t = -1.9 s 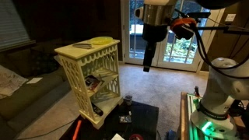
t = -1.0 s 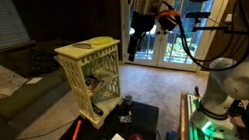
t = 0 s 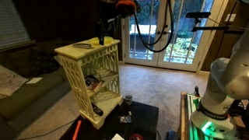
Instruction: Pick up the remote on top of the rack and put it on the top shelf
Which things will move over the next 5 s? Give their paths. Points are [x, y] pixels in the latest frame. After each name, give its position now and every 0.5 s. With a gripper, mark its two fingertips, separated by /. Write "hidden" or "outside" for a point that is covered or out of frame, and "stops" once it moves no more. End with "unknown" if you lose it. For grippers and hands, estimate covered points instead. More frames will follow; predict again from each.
silver remote control: [82, 46] [82, 46] [82, 46] [82, 46] [82, 46] [82, 46] [82, 46] [82, 46] [82, 46] [82, 43] [88, 43]
gripper: [111, 37]/[102, 43] [103, 39]/[95, 46] [98, 44]/[89, 49] [98, 42]/[89, 47] [98, 42]/[89, 45] [97, 44]/[88, 48] [96, 45]/[87, 48] [94, 44]/[85, 47] [91, 46]/[84, 49] [91, 46]/[86, 48] [89, 37]/[85, 38]

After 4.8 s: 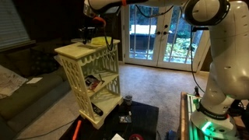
silver remote control: [81, 41] [100, 47] [118, 53] [123, 63] [124, 70] [121, 70] [119, 71] [119, 71] [119, 71] [116, 71] [115, 73]
gripper: [90, 42]/[85, 43] [98, 35]/[95, 37] [127, 47]/[127, 48] [135, 62]/[134, 65] [134, 65]/[132, 68] [127, 68]/[123, 71] [129, 72]/[124, 74] [129, 72]/[124, 74] [128, 72]/[124, 74] [124, 72]/[120, 74] [124, 75]/[120, 77]

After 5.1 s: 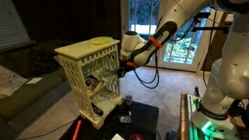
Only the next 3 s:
silver remote control: [115, 73] [111, 73] [106, 74] [104, 75] [104, 76] stops
gripper: [124, 75]/[119, 77] [118, 77]/[114, 78] [112, 77]/[108, 79] [110, 77]/[106, 79] [109, 77]/[105, 79] [112, 74]/[104, 77] [116, 83]/[110, 88]

